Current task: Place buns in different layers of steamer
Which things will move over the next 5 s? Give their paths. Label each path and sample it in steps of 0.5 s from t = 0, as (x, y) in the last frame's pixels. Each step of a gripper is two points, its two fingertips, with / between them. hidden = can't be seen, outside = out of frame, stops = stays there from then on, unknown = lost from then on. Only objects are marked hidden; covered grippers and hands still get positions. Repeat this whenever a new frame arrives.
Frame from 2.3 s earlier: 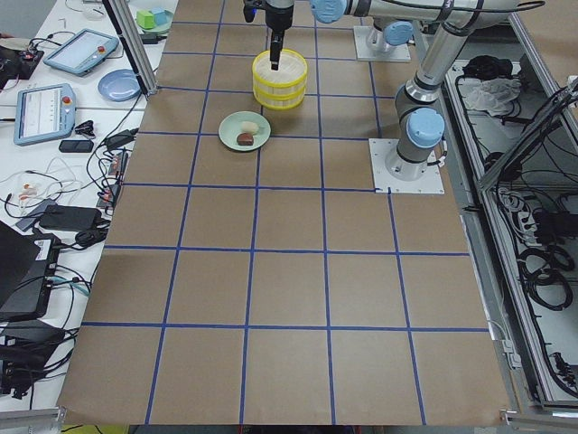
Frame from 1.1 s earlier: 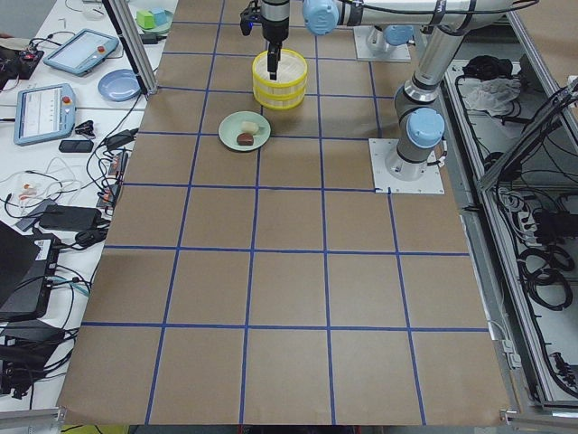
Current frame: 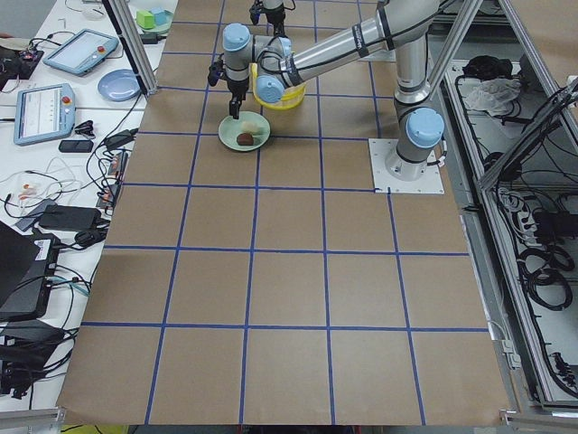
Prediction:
white bun: (249, 128) (249, 128) (249, 127) (248, 124) (248, 106) (251, 84) (259, 81) (267, 78) hidden hidden hidden
yellow steamer layer: (280, 70) (280, 68) (279, 62) (274, 46) hidden hidden hidden (272, 38) hidden hidden hidden
left gripper: (235, 119)/(234, 113) (239, 127)/(237, 120) (242, 131)/(239, 125) (243, 126)/(239, 121) (244, 107)/(242, 101) (248, 83)/(248, 77) (258, 81)/(258, 75) (268, 79)/(268, 73) (266, 83)/(265, 77) (256, 91)/(256, 84) (249, 105)/(248, 99)
right gripper: (282, 52)/(280, 47) (281, 52)/(279, 47) (279, 47)/(277, 42) (274, 31)/(272, 27) outside outside outside outside outside outside outside

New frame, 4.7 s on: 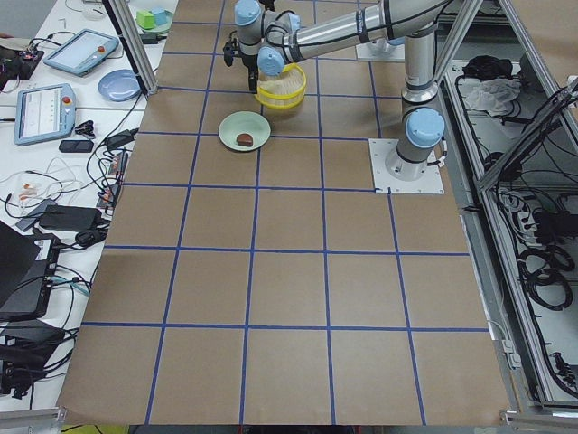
brown bun: (245, 139) (245, 139) (245, 139) (245, 139) (245, 139) (244, 130) (244, 120) (247, 100) (252, 84) (262, 73) (271, 63)
left gripper: (253, 93)/(253, 87) (247, 111)/(246, 104) (241, 128)/(238, 122) (238, 143)/(233, 137) (247, 145)/(236, 138) (244, 135)/(237, 128) (241, 123)/(239, 117) (244, 104)/(243, 97) (251, 86)/(251, 80) (265, 71)/(264, 66) (277, 59)/(276, 54)

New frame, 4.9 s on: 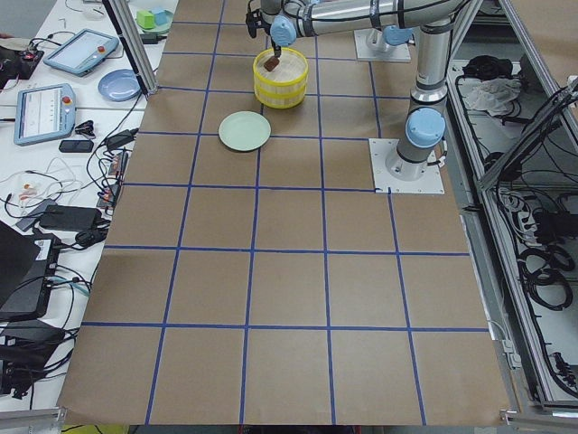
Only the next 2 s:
left gripper: (277, 59)/(275, 54) (274, 62)/(272, 56) (264, 68)/(262, 61) (261, 70)/(260, 63) (267, 66)/(266, 60)

